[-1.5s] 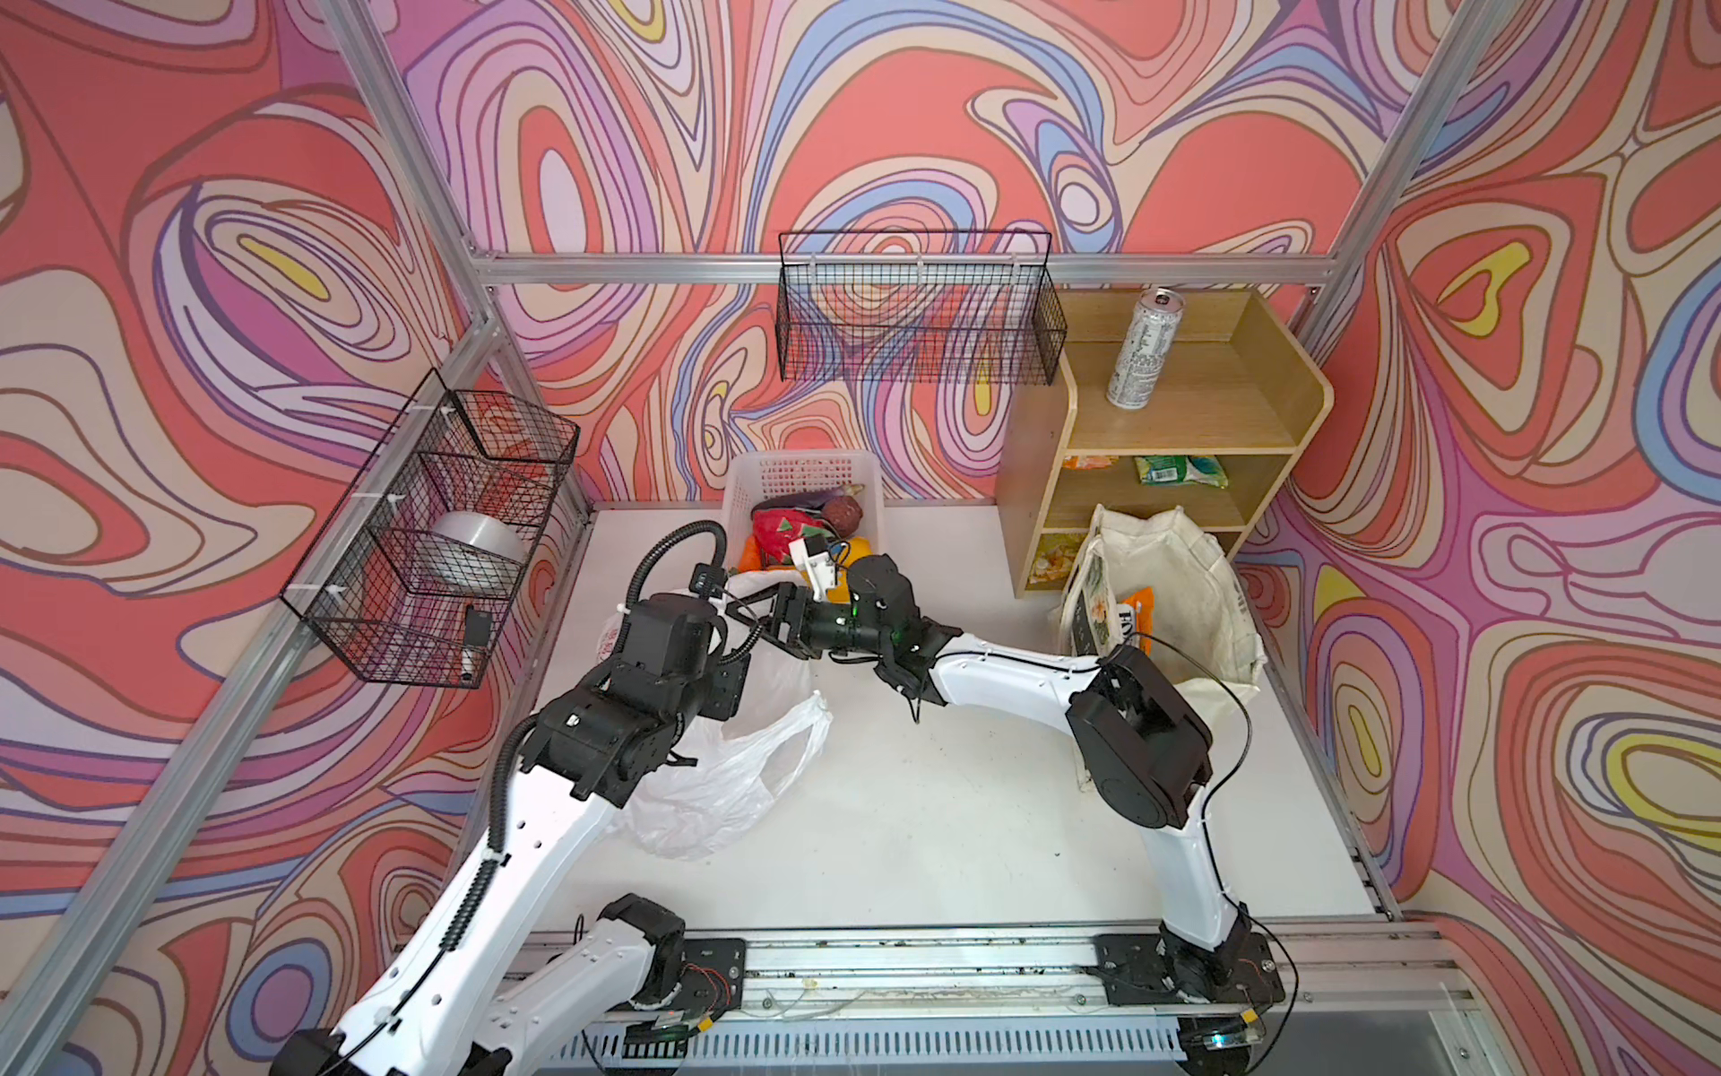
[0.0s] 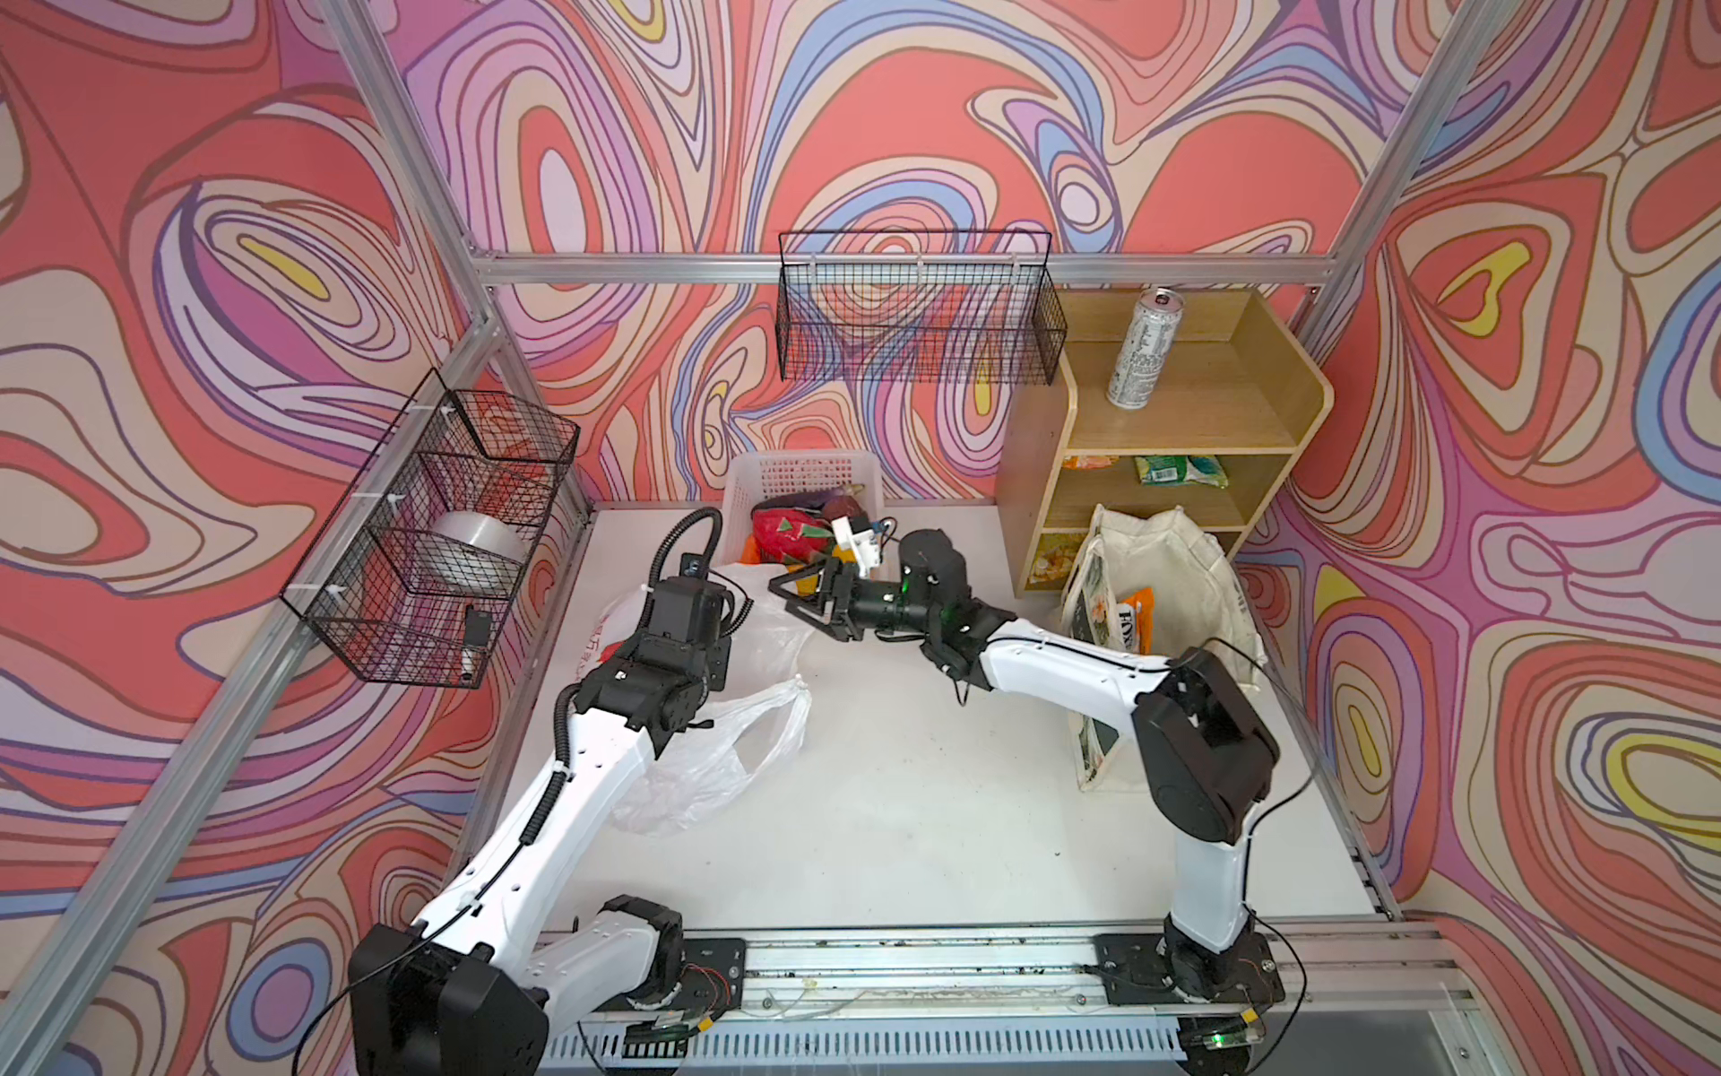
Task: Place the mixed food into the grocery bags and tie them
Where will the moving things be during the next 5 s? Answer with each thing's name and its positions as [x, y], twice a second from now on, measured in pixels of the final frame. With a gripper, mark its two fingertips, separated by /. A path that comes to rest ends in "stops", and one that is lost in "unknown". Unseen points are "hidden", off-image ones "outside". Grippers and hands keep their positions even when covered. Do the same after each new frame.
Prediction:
white plastic bag: [705, 710] [691, 692] [691, 692] [692, 696] [693, 694] [704, 687] [715, 689] [726, 651] [726, 670] [726, 688] [728, 699]
white basket of vegetables: [804, 530] [806, 534] [819, 543] [854, 566] [901, 606] [916, 627] stops
yellow pear: [852, 554] [848, 556] [867, 565] [908, 587] [956, 628] [971, 651] [971, 651] [971, 651] [971, 651] [971, 651] [963, 621]
red and green dragon fruit: [793, 535] [795, 538] [808, 547] [842, 570] [887, 607] [899, 627] stops
robot's left gripper: [683, 638]/[685, 638] [649, 615]/[651, 615] [647, 612]/[649, 612] [650, 616]/[652, 616] [652, 624]/[653, 624] [690, 628]/[691, 628] [713, 633]/[715, 633] [705, 618]/[707, 617] [719, 665]/[721, 665] stops
robot's right gripper: [770, 584]/[785, 605] [851, 517]/[890, 526] [885, 581]/[891, 582] [936, 610]/[942, 611] [988, 658]/[996, 658] [984, 689]/[1020, 692] [978, 648]/[1015, 653] [967, 656]/[1007, 659] [949, 651]/[995, 645] [949, 665]/[991, 652] [956, 643]/[991, 635]

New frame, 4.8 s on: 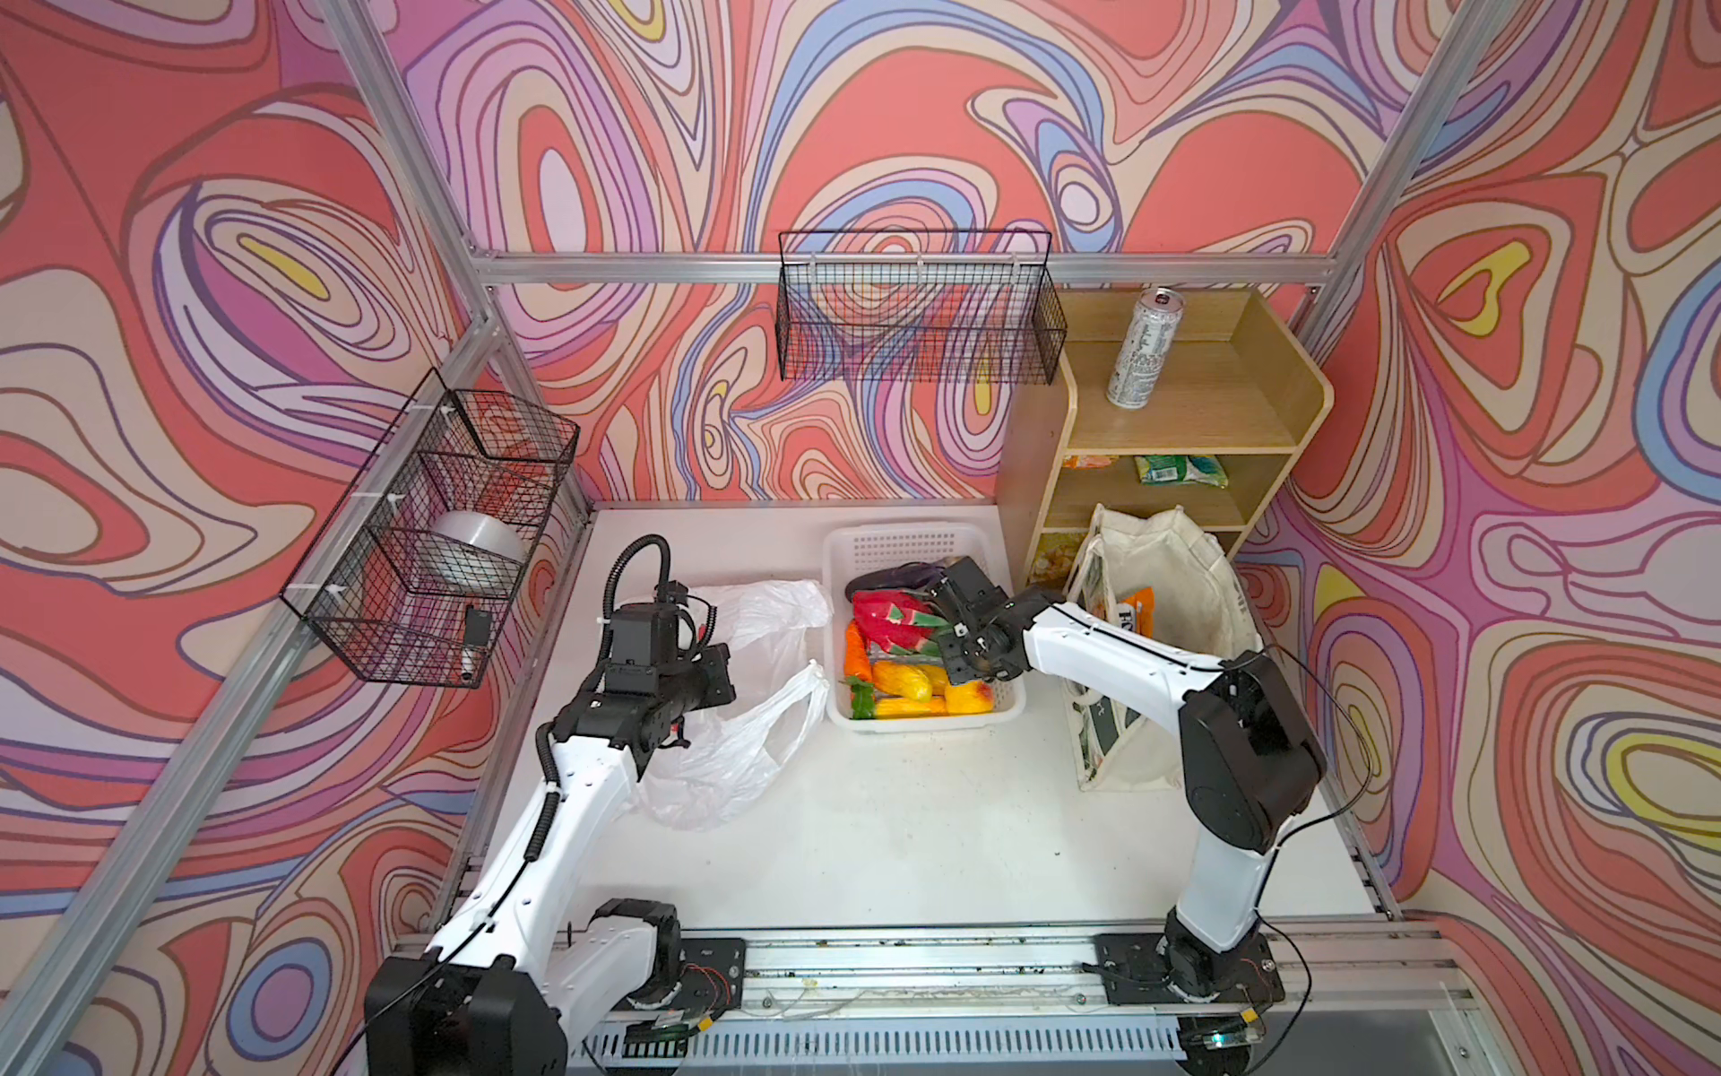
yellow pear: [971, 651] [952, 576] [812, 667] [796, 662] [804, 619] [740, 686] hidden hidden hidden hidden hidden
robot's right gripper: [954, 662]/[988, 652] [946, 600]/[980, 596] [822, 682]/[843, 674] [799, 674]/[819, 671] [805, 623]/[824, 623] [736, 676]/[770, 669] [753, 682]/[790, 671] [896, 573]/[942, 571] [893, 633]/[947, 602] [876, 632]/[925, 598] [879, 611]/[908, 593]

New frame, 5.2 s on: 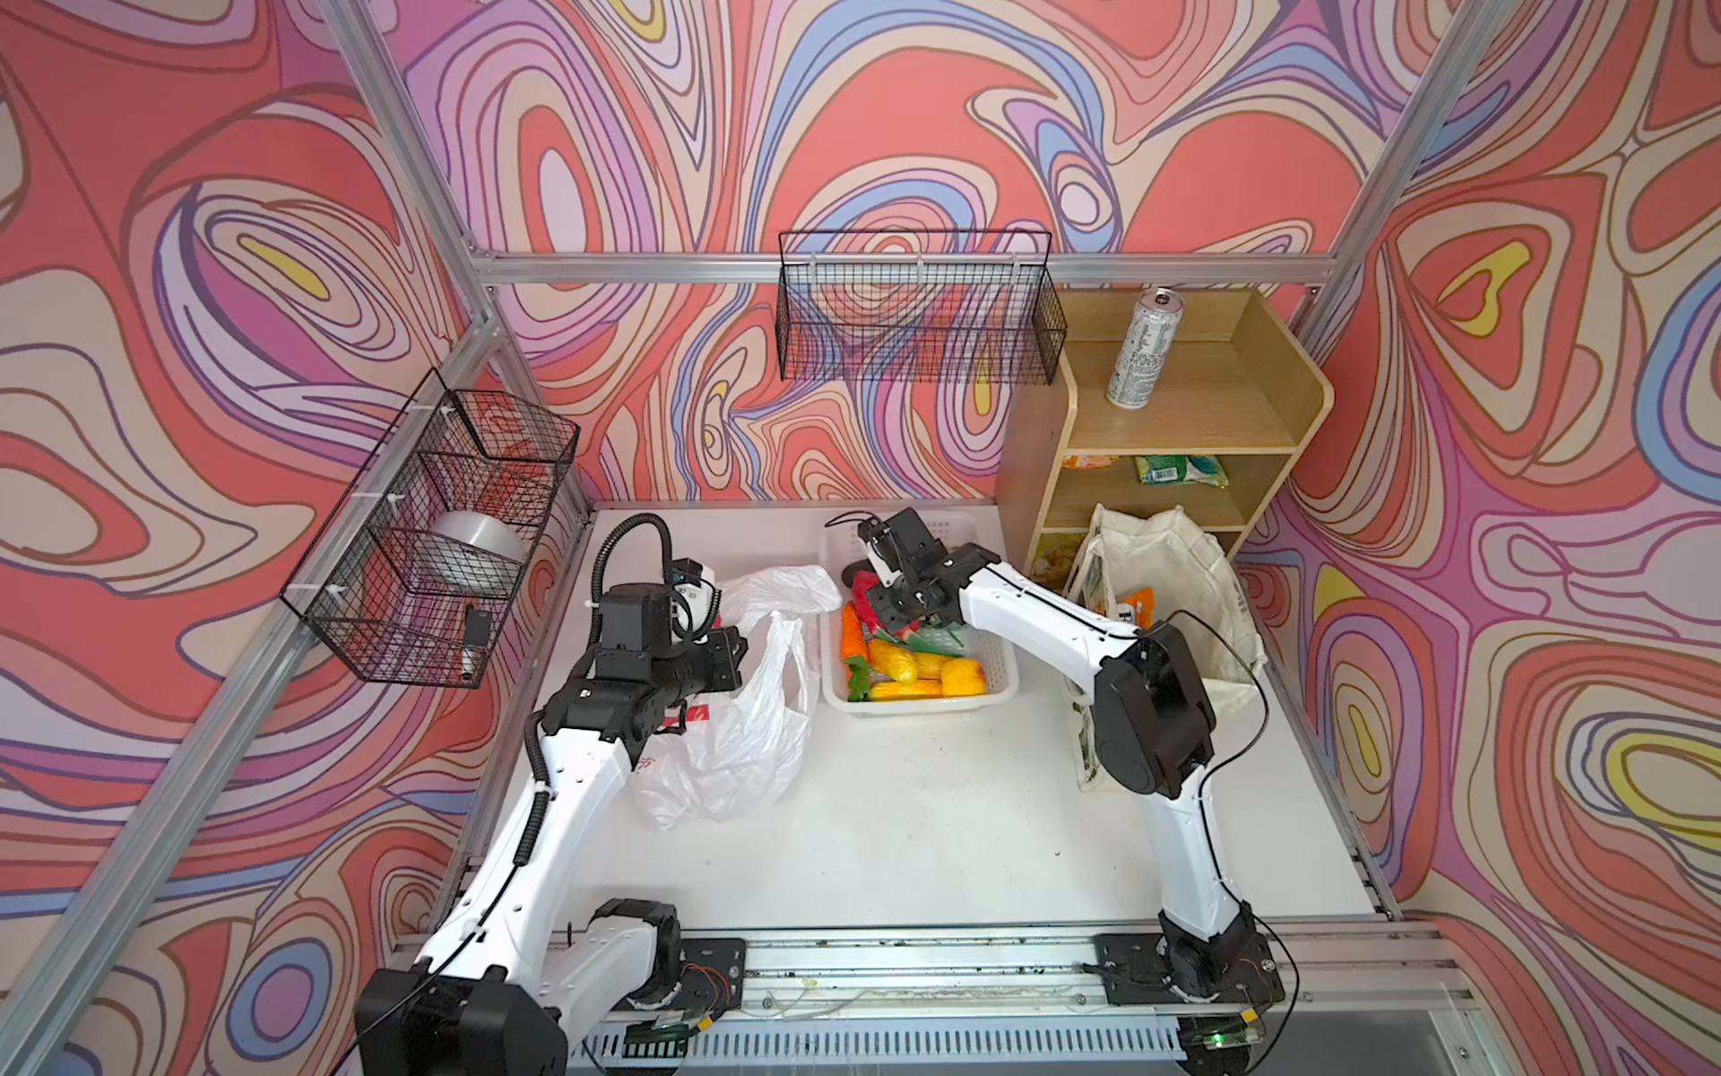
red and green dragon fruit: [895, 613] [890, 607] [885, 601] [880, 596] [874, 592] [879, 594] [876, 590] [872, 585] [879, 559] [874, 557] [846, 598]
robot's right gripper: [878, 607]/[905, 592] [877, 603]/[927, 577] [884, 631]/[933, 598] [862, 614]/[908, 580] [864, 599]/[900, 578] [880, 590]/[911, 576] [898, 632]/[927, 620] [898, 631]/[899, 630] [893, 614]/[894, 613] [901, 592]/[903, 592] [877, 620]/[877, 619]

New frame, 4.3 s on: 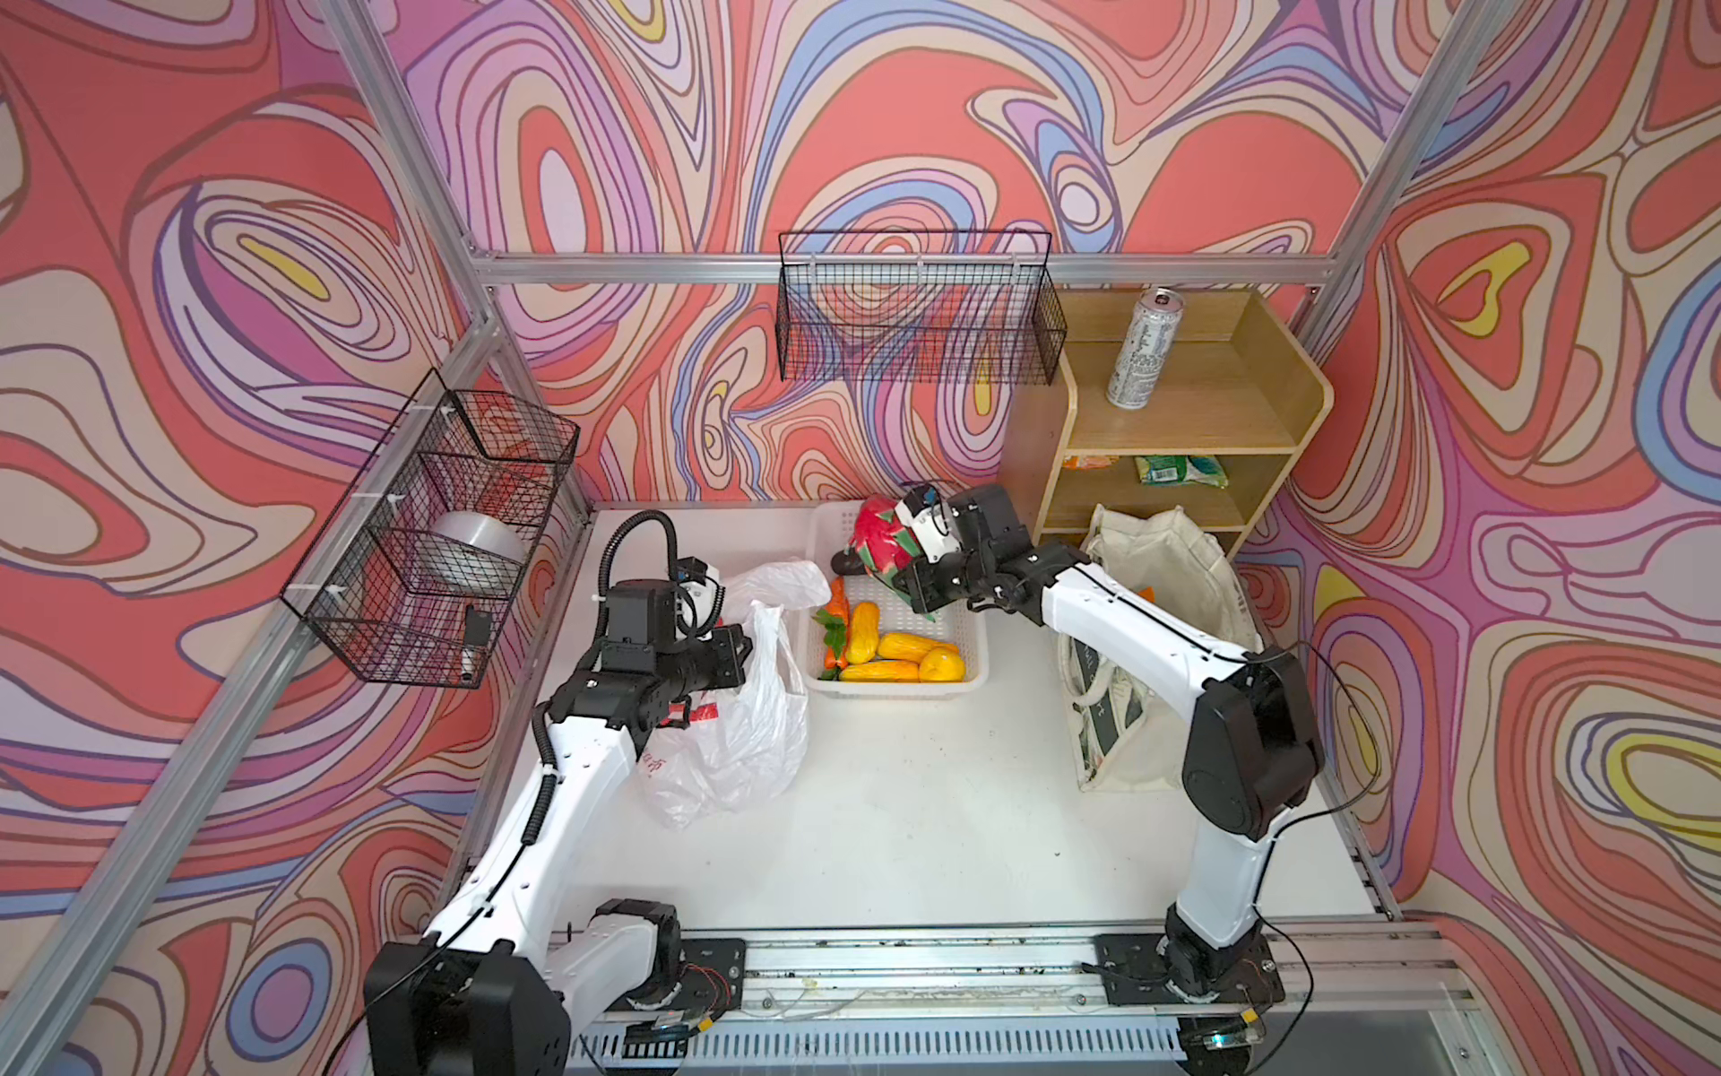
red and green dragon fruit: [885, 541] [857, 582] [829, 623] [801, 664] hidden hidden hidden hidden hidden hidden [743, 680]
robot's left gripper: [748, 643]/[749, 643] [749, 633]/[750, 633] [751, 628]/[753, 628] [755, 623]/[756, 623] [766, 621]/[767, 621] [752, 635]/[753, 635] [743, 633]/[744, 633] [741, 629]/[743, 629] [740, 642]/[742, 642] [732, 646]/[742, 645] [661, 633]/[729, 630]
robot's right gripper: [895, 581]/[897, 580] [903, 611]/[905, 610] [812, 694]/[813, 693] [792, 691]/[793, 690] [754, 677]/[755, 677] [734, 657]/[764, 651] [795, 658]/[826, 653] [799, 636]/[831, 628] [767, 603]/[803, 591] [778, 596]/[778, 596] [768, 555]/[768, 555]

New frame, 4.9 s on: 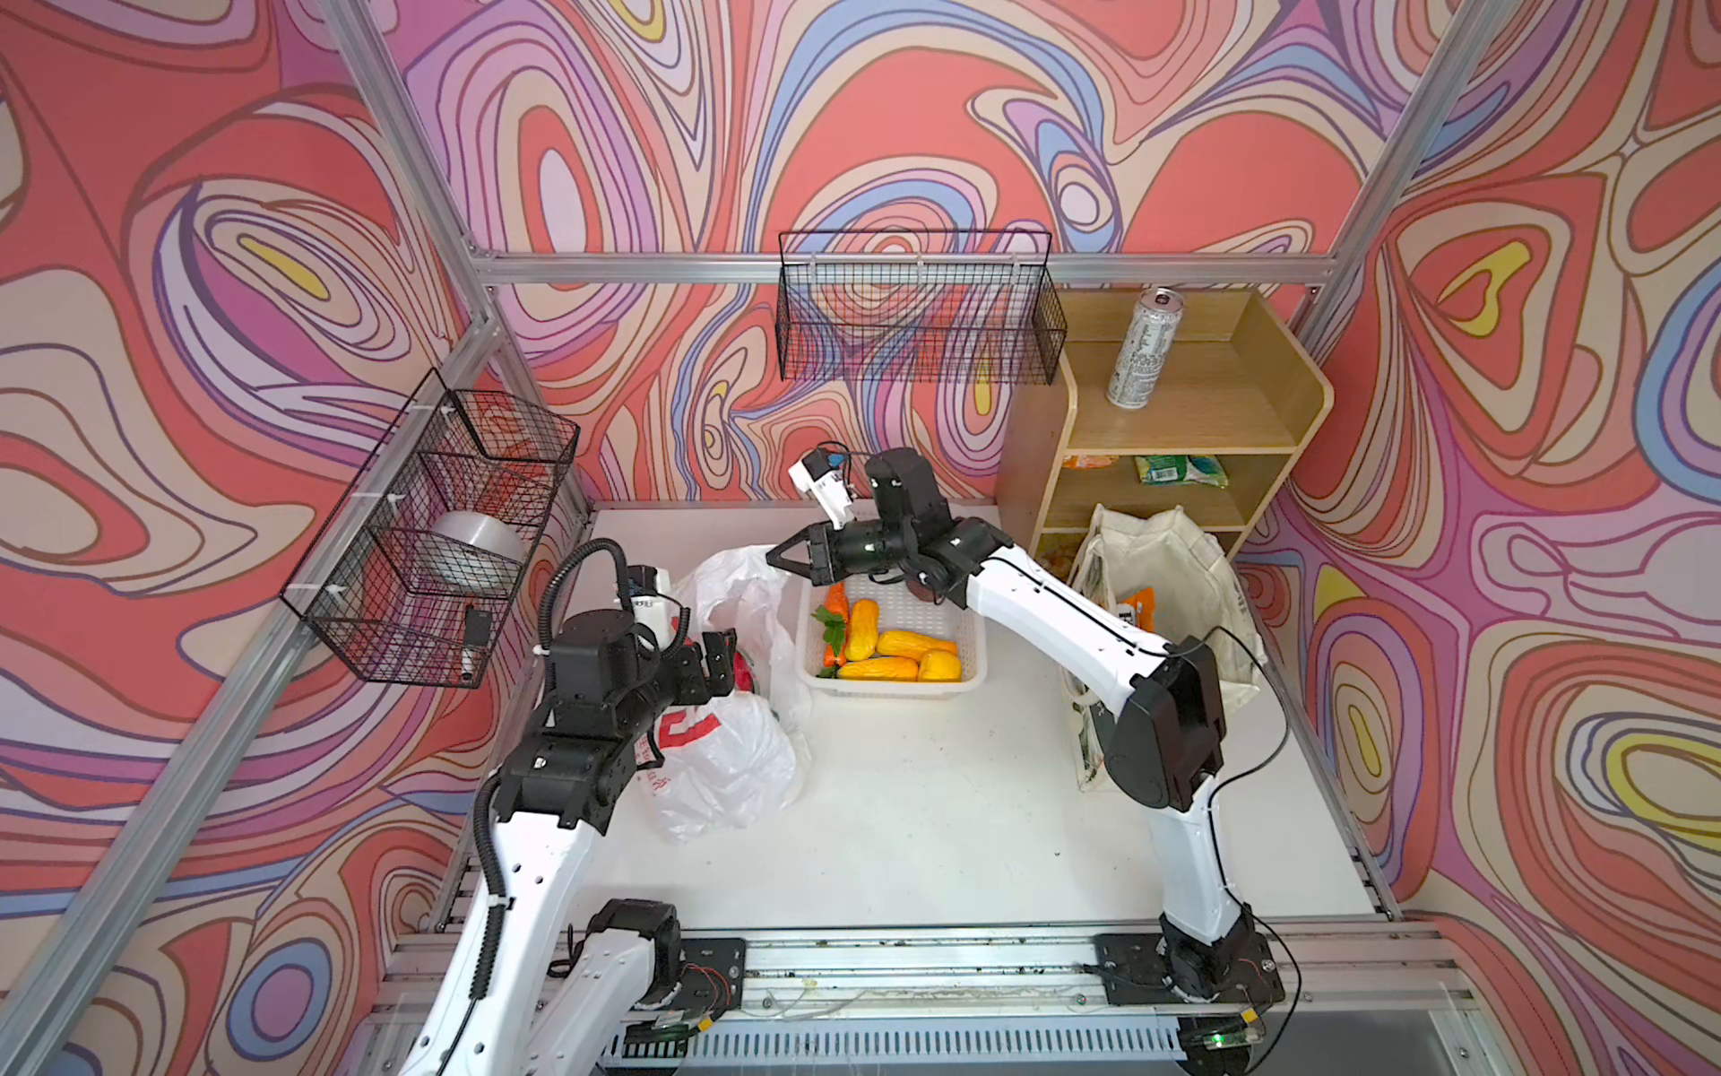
white plastic bag: [726, 697] [715, 694] [721, 696] [735, 687] [764, 651] [791, 615] [770, 640] [775, 662] [784, 662] [790, 662] [782, 636]
white basket of vegetables: [893, 597] [893, 597] [893, 597] [893, 597] [904, 595] [936, 589] stops
red and green dragon fruit: [742, 678] [750, 694] [749, 686] [745, 681] hidden [816, 624] [789, 683] [796, 707] [803, 705] [804, 705] [782, 683]
robot's left gripper: [666, 637]/[733, 634] [673, 601]/[743, 608] [667, 670]/[731, 663] [720, 693]/[725, 691] [800, 624]/[802, 624] [756, 567]/[758, 567] [714, 580]/[716, 580] [681, 595]/[719, 586] [706, 699]/[751, 689] [728, 710]/[740, 707] [739, 556]/[740, 555]
robot's right gripper: [769, 559]/[769, 558] [765, 557]/[766, 557] [770, 569]/[771, 569] [782, 572]/[783, 572] [891, 539]/[892, 539] [897, 516]/[897, 516] [826, 552]/[827, 551] stops

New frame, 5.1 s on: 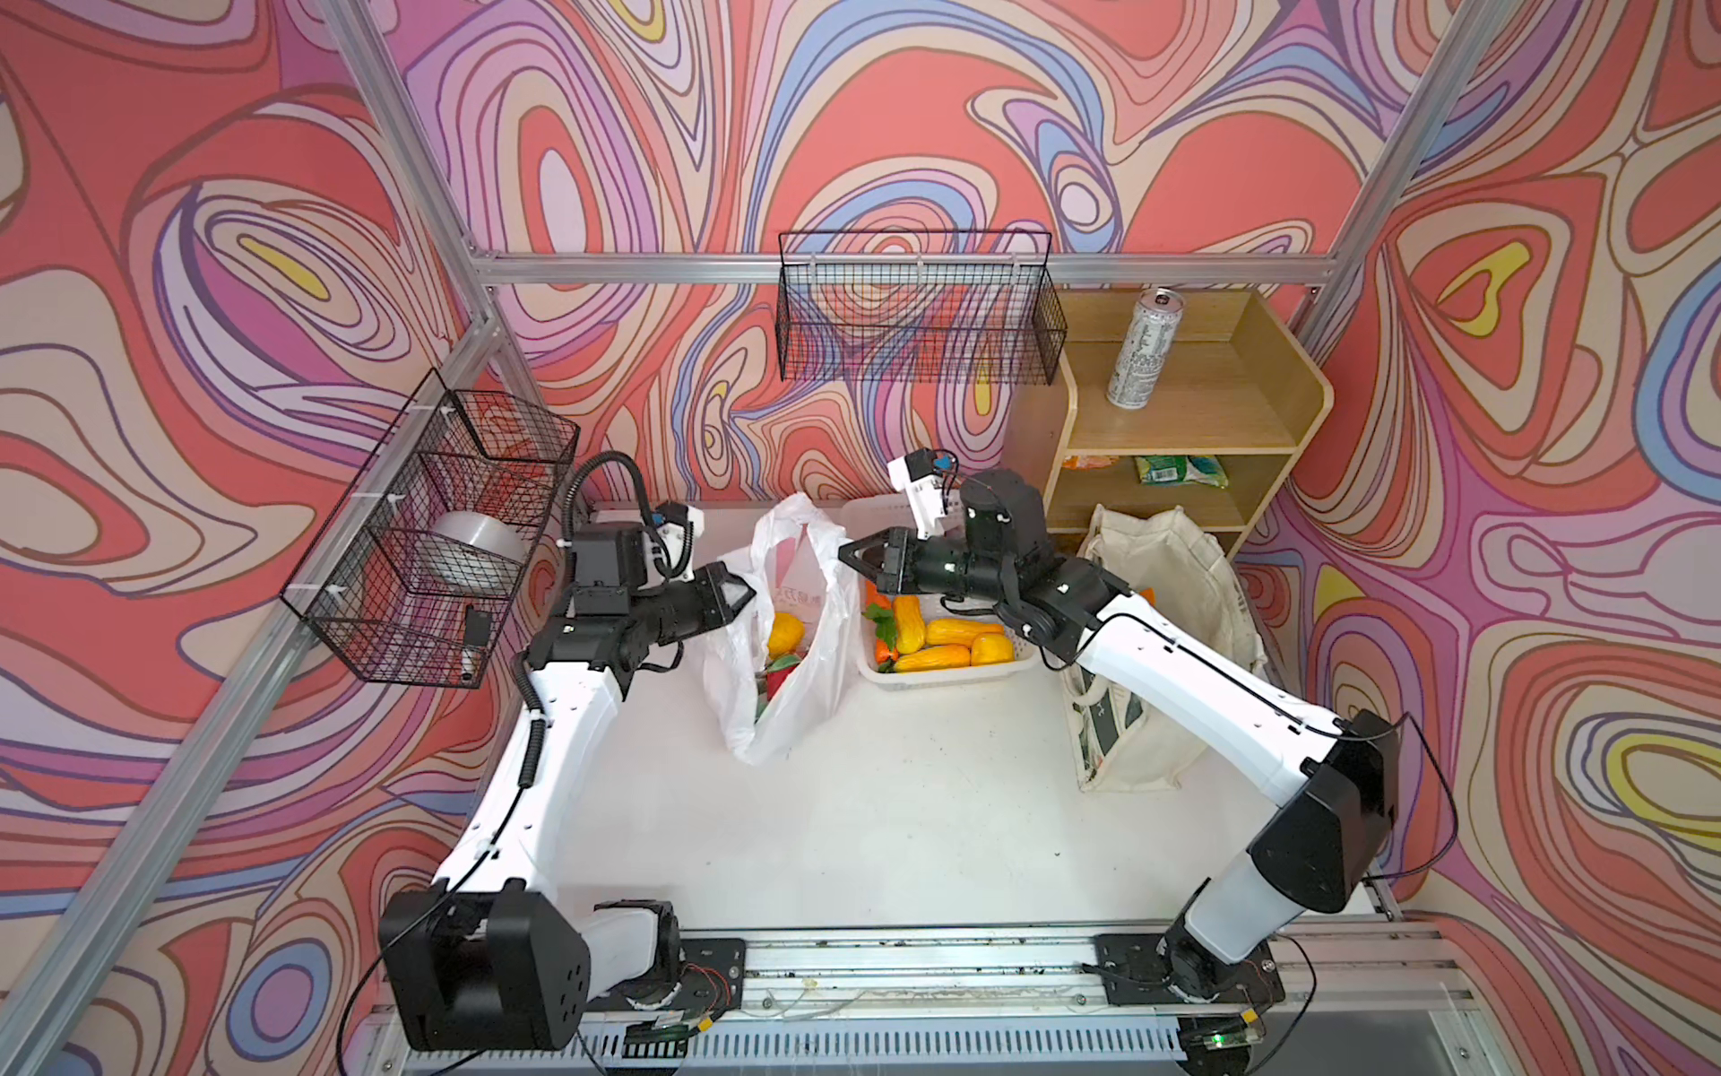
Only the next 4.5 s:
robot's left gripper: [755, 585]/[756, 585] [759, 603]/[760, 603] [758, 602]/[759, 601] [758, 602]/[759, 602] [758, 603]/[759, 603] [718, 592]/[753, 580] [681, 580]/[744, 583] [741, 554]/[800, 579] [775, 549]/[795, 554] [777, 548]/[778, 549]
robot's right gripper: [841, 551]/[842, 551] [871, 536]/[898, 540] [803, 634]/[817, 628] [770, 670]/[793, 661] [762, 662]/[763, 661] [791, 554]/[792, 554] [784, 523]/[785, 522] [777, 524]/[778, 523] [771, 529]/[772, 529] [856, 585]/[886, 576]

